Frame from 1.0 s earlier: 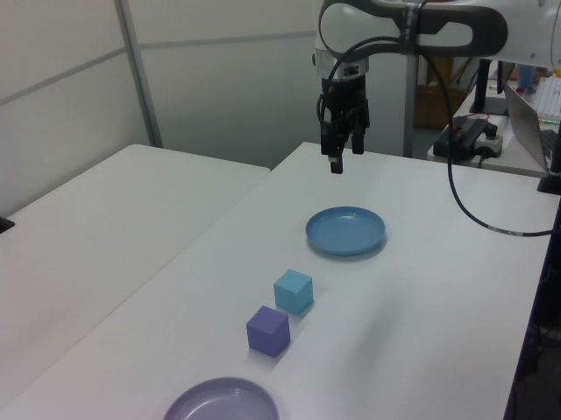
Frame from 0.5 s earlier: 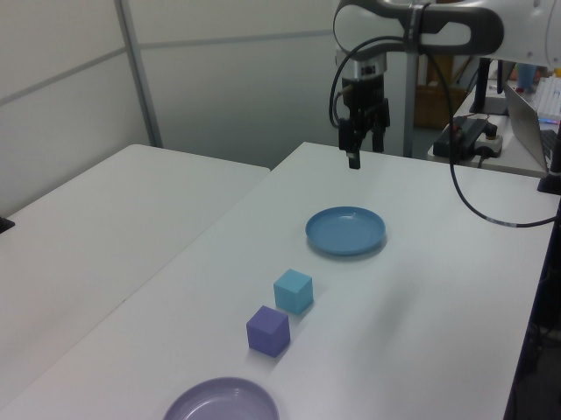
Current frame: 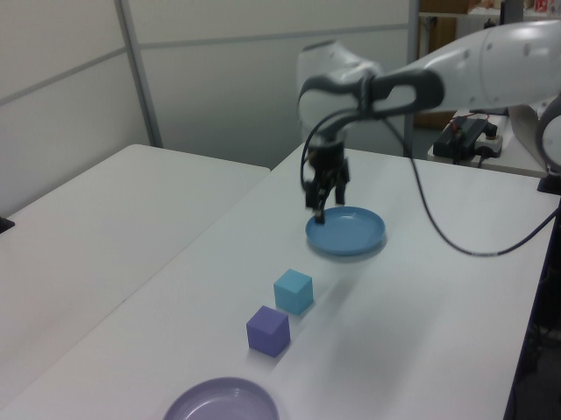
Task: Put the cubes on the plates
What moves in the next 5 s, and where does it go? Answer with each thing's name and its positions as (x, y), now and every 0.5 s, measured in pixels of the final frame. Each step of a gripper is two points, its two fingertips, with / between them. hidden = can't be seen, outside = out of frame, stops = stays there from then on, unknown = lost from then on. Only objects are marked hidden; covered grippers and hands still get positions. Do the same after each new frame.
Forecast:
light blue cube: (294, 291) (294, 291) (294, 291) (297, 278) (309, 216) (342, 202) (353, 205) (352, 213) (353, 219) stops
gripper: (342, 203)/(323, 221) (326, 242)/(307, 262) (314, 278)/(294, 303) (310, 282)/(296, 299) (321, 216)/(304, 227) (357, 202)/(338, 209) (368, 204)/(350, 212) (368, 208)/(345, 218) (353, 213)/(324, 228) (301, 251)/(275, 276) (276, 320)/(251, 353)

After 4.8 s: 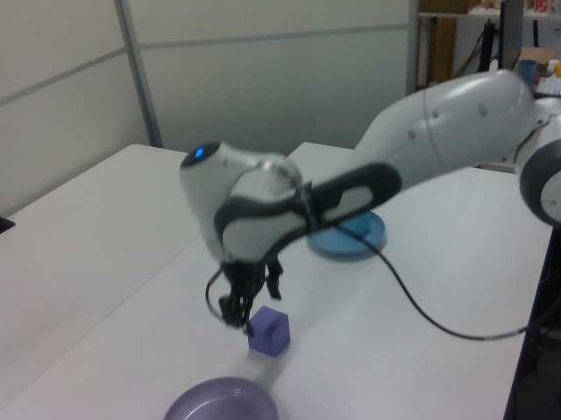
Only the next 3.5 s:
purple cube: (268, 331) (269, 328) (271, 325) (272, 321) (239, 339) (226, 379) (221, 397) (221, 398)
gripper: (277, 297)/(252, 329) (280, 312)/(253, 343) (288, 295)/(262, 325) (286, 315)/(268, 335) (252, 327)/(232, 350) (233, 377)/(215, 407) (234, 347)/(205, 391) (279, 223)/(246, 255)

